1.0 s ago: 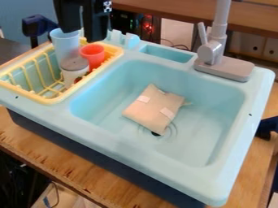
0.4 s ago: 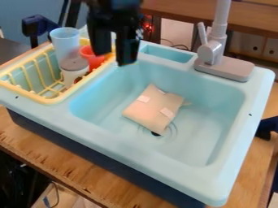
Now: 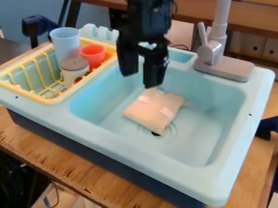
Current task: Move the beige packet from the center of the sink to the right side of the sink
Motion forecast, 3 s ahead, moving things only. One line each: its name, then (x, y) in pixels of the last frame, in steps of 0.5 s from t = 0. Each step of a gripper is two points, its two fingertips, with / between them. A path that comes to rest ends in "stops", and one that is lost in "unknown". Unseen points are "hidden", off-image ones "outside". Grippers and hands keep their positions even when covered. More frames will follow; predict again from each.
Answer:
beige packet: (154, 109) (154, 109) (157, 110) (166, 113) (175, 116) (199, 127) (198, 132)
black robot gripper: (130, 74)/(153, 86) (133, 90)/(156, 102) (137, 96)/(160, 109) (147, 102)/(170, 116) (156, 109)/(179, 123) (178, 119)/(204, 132) (164, 119)/(194, 135)

